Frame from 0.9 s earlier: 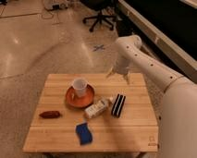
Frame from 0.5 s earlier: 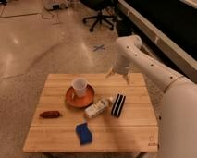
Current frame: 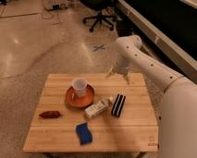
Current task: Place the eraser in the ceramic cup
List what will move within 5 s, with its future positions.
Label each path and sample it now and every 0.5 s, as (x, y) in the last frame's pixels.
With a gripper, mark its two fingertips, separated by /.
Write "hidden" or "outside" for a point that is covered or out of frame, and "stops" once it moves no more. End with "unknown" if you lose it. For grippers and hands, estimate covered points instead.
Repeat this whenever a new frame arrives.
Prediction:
black and white striped eraser: (119, 105) (119, 105) (119, 105) (119, 105) (119, 105) (119, 105) (118, 105) (118, 103) (117, 96) (111, 85) (102, 78)
robot's right gripper: (125, 84)/(106, 79) (125, 84)/(106, 79) (125, 84)/(106, 79) (124, 88)/(105, 82) (125, 97)/(107, 90) (125, 101)/(108, 95) (124, 102)/(111, 97) (120, 97)/(118, 96) (117, 87)/(116, 87) (109, 76)/(108, 75) (99, 70)/(98, 69)

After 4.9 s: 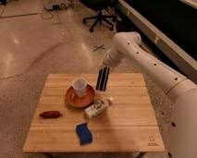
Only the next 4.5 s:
black and white striped eraser: (103, 78) (98, 76) (96, 74) (94, 71) (90, 68) (84, 68) (82, 71) (81, 74) (81, 78) (81, 82)
robot's right gripper: (100, 71)/(99, 70) (97, 68)/(96, 68) (97, 67)/(95, 67) (94, 63)/(93, 63) (89, 60)/(88, 60) (83, 60)/(82, 60) (84, 65)/(75, 63) (88, 67)/(71, 63) (90, 69)/(73, 64) (90, 69)/(73, 64)

